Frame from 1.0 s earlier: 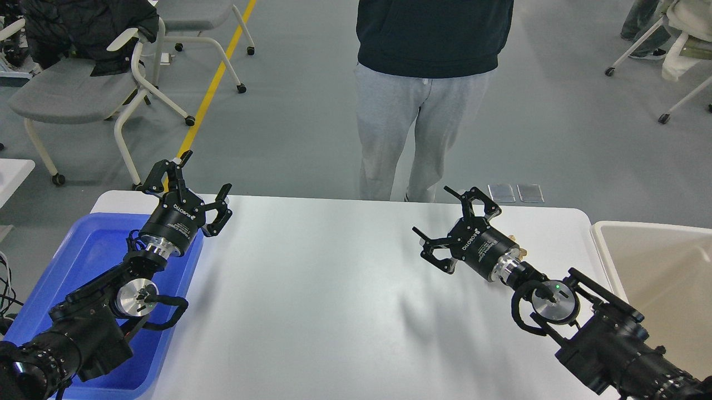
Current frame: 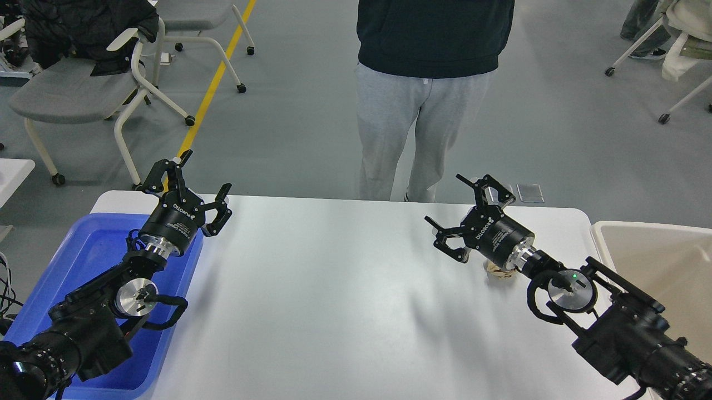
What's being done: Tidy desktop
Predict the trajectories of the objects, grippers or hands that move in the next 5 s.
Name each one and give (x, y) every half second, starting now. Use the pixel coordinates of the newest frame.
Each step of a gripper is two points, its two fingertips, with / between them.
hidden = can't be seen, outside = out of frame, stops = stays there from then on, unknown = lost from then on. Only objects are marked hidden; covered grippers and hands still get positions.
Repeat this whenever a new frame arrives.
crumpled brown paper ball: (505, 260) (505, 260) (505, 260) (505, 260) (505, 260) (503, 259) (501, 257) (503, 256) (499, 252) (511, 232) (553, 189)
robot's right gripper: (465, 173)/(436, 210) (489, 140)/(468, 186) (521, 155)/(535, 195) (510, 198)/(542, 221) (499, 226)/(532, 246) (489, 234)/(523, 254) (480, 242)/(512, 262) (487, 255)/(498, 263) (490, 253)/(490, 253) (503, 231)/(503, 231) (559, 177)/(559, 177)

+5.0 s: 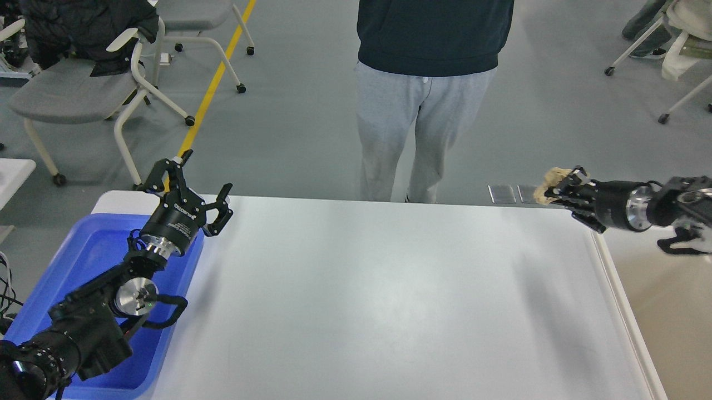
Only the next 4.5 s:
crumpled brown paper ball: (555, 187) (662, 132) hidden hidden (708, 314) (705, 330) hidden hidden hidden hidden
robot's right gripper: (563, 174)/(563, 174) (660, 130)/(660, 130) outside outside outside outside outside (691, 206)/(653, 239) (564, 141)/(524, 170) (500, 163)/(462, 191)

